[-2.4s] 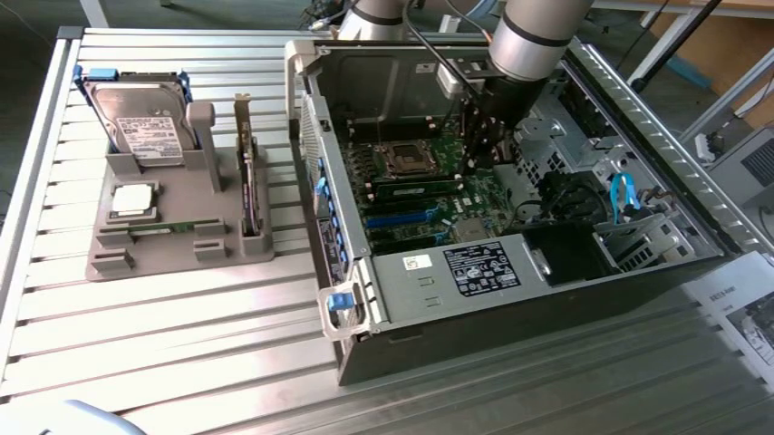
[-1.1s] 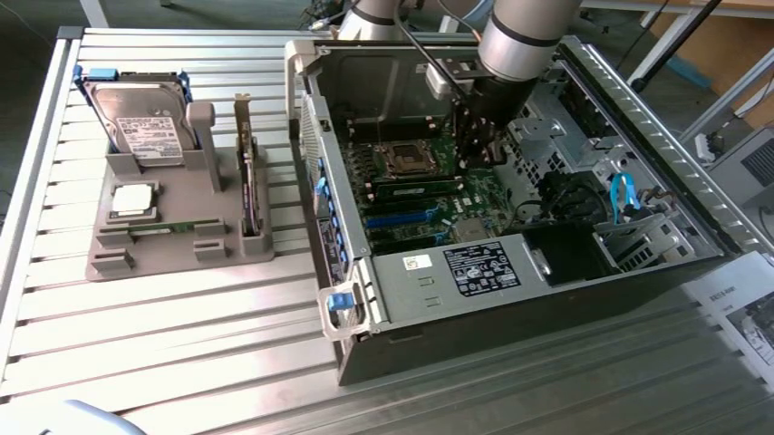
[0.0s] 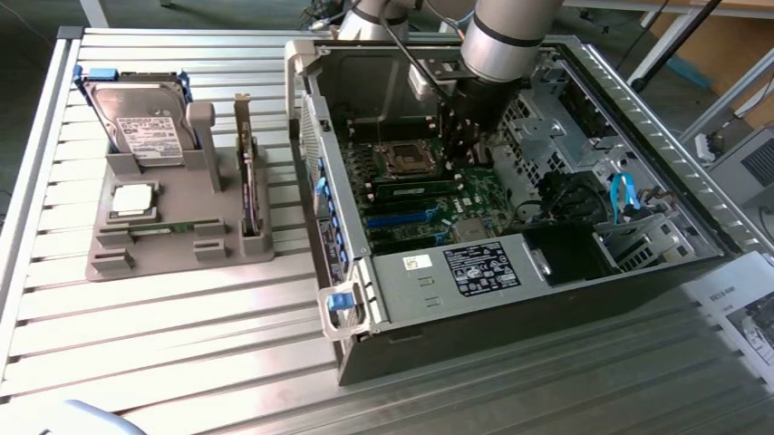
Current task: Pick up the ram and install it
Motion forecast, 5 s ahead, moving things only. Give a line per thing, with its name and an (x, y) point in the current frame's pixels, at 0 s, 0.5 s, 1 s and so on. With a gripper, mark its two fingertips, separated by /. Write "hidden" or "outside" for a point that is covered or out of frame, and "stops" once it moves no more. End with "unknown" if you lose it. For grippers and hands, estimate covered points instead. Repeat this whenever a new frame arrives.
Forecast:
gripper: (444, 175)/(444, 175) (436, 176)/(436, 176) (429, 177)/(429, 177) (425, 177)/(425, 177) (423, 177)/(423, 177) stops

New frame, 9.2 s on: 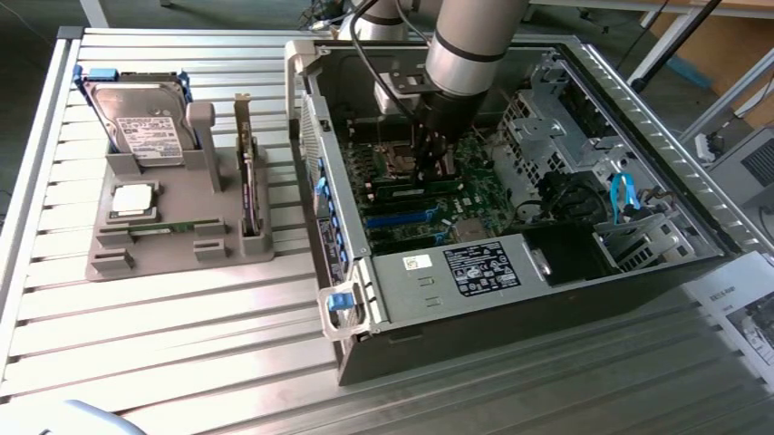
gripper: (418, 185)/(418, 186) (418, 186)/(418, 186) (418, 186)/(418, 186) (418, 184)/(418, 184) (419, 182)/(419, 182) (420, 180)/(420, 180) (420, 180)/(420, 180) (418, 180)/(418, 180) (412, 180)/(412, 181) (407, 181)/(407, 181) (402, 182)/(402, 182)

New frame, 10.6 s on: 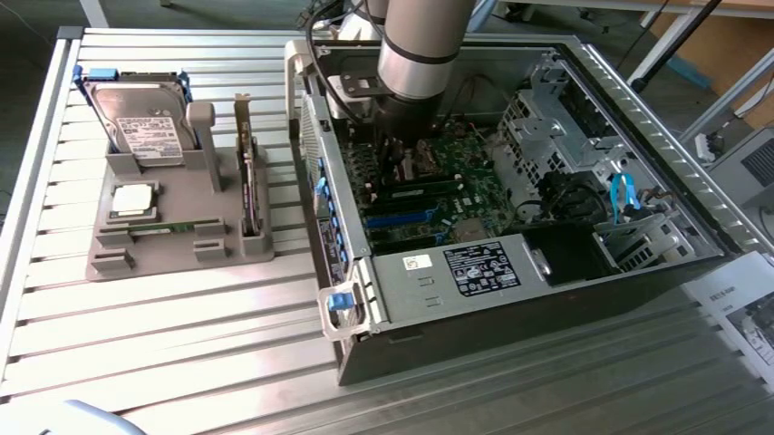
gripper: (383, 190)/(383, 190) (383, 190)/(383, 191) (384, 189)/(384, 189) (385, 184)/(385, 185) (386, 179)/(386, 179) (388, 172)/(388, 172) (389, 166)/(389, 167) (391, 161)/(391, 161) (392, 156)/(392, 157) (393, 152)/(393, 152) (394, 148)/(394, 148)

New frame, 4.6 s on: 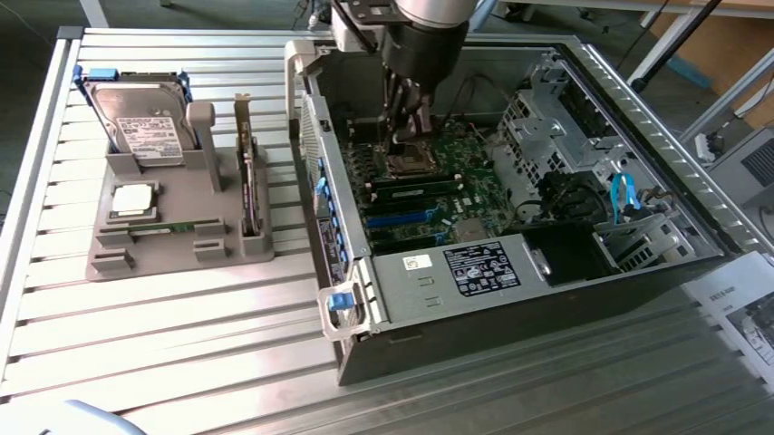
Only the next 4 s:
gripper: (394, 151)/(394, 151) (395, 147)/(395, 147) (395, 145)/(395, 145) (396, 145)/(396, 145) (402, 144)/(402, 144) (410, 144)/(410, 144) (418, 143)/(418, 143) (427, 142)/(427, 142) (438, 141)/(438, 142)

